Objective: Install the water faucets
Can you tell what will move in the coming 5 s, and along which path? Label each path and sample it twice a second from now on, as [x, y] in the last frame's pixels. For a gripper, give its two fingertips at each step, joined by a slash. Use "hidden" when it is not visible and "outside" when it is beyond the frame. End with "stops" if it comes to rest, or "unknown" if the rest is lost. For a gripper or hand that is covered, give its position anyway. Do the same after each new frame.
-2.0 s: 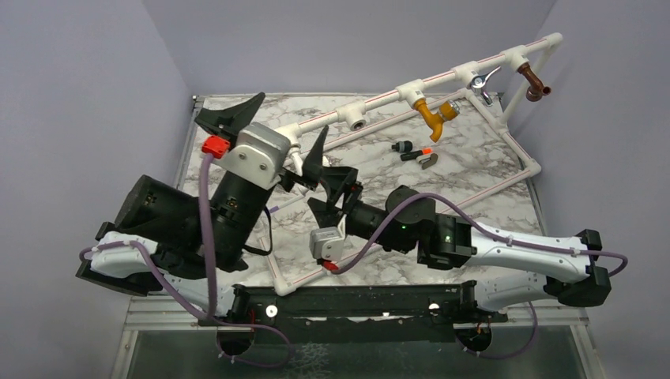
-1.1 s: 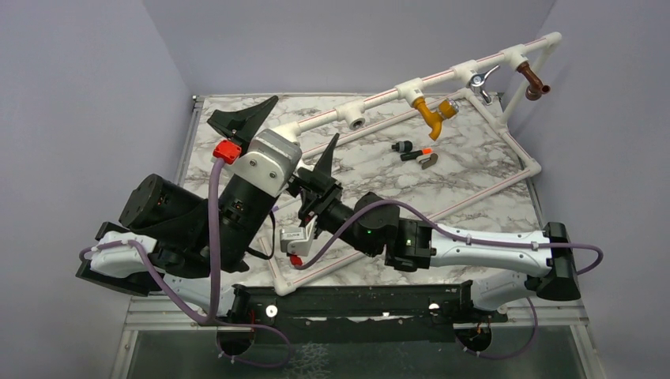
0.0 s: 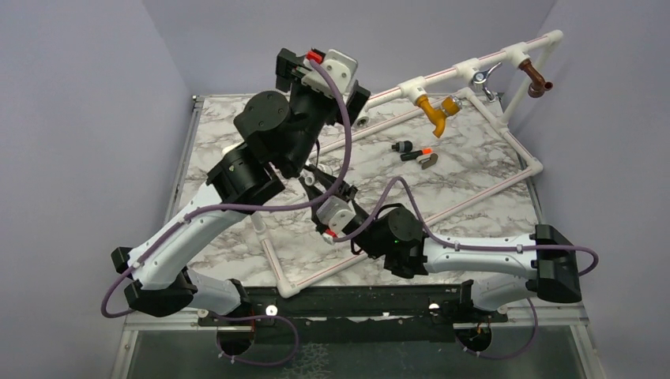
robot's left gripper: [313, 57]/[358, 81] [272, 42]/[321, 56] [268, 40]/[318, 54] [270, 41]/[320, 55] [268, 42]/[318, 55] [258, 38]/[308, 50] [250, 37]/[299, 46] [251, 37]/[299, 46] [246, 36]/[295, 45] stops
robot's right gripper: [303, 173]/[309, 167] [305, 170]/[314, 162] [300, 171]/[312, 160] [301, 179]/[324, 147] [287, 189]/[305, 162] [297, 162]/[303, 157] [298, 162]/[305, 156] [297, 162]/[305, 160] [302, 162]/[309, 163] [288, 156]/[308, 155] [311, 160]/[345, 144]

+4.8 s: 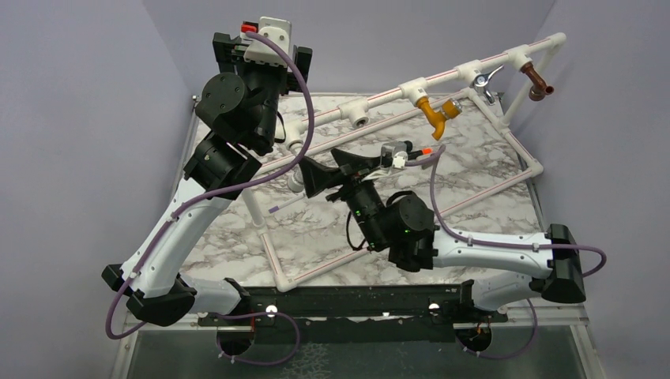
robot's left gripper: [244, 37]/[294, 45] [245, 46]/[293, 52] [233, 92]/[274, 93] [219, 99]/[261, 96] stops
robot's right gripper: [301, 156]/[331, 149] [323, 175]/[353, 142] [331, 178]/[336, 150] [315, 175]/[304, 161] [310, 177]/[295, 170] [304, 171]/[296, 167] [301, 173]/[299, 166] [295, 176]/[304, 167] [293, 173]/[305, 164] [286, 182]/[307, 156] [288, 175]/[302, 161]

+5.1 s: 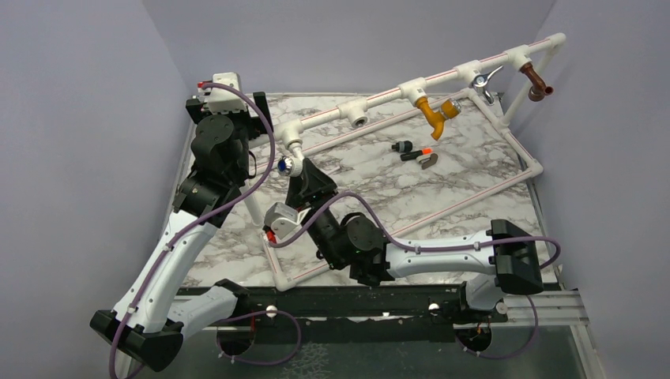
white faucet with chrome knob: [294, 165] [296, 164] [306, 163] stops
robot's right gripper: [291, 172]/[301, 161] [297, 167]/[303, 163] [299, 163]/[306, 161] [304, 163]/[307, 165] [307, 162]/[309, 166] [321, 163]/[334, 173] [322, 189]/[348, 174] [335, 206]/[352, 174] [324, 190]/[329, 165] [303, 186]/[300, 166] [303, 166]/[302, 156]

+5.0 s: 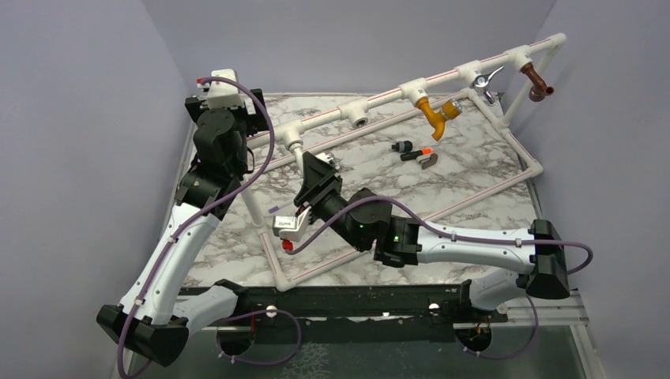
robot's right gripper: [303, 163]/[303, 156] [301, 161]/[305, 156] [296, 161]/[309, 153] [293, 160]/[308, 151] [296, 163]/[328, 139] [297, 184]/[321, 151] [294, 181]/[309, 160] [304, 165]/[308, 161] [302, 165]/[311, 159] [301, 166]/[314, 159] [296, 175]/[327, 156]

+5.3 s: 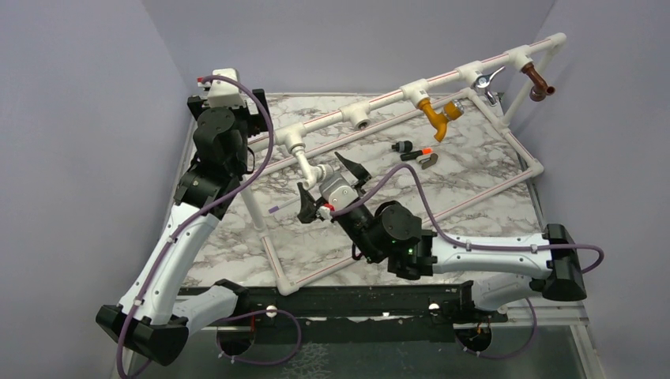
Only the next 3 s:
robot's left gripper: [222, 104]/[261, 100] [226, 85]/[266, 81] [241, 71]/[282, 81] [278, 102]/[307, 128] [281, 116]/[307, 144] [260, 120]/[291, 146] [265, 129]/[296, 152]
robot's right gripper: [299, 182]/[333, 154] [348, 174]/[384, 140] [404, 180]/[443, 157] [408, 196]/[445, 179] [403, 176]/[436, 166] [430, 176]/[462, 177] [443, 182]/[472, 186]

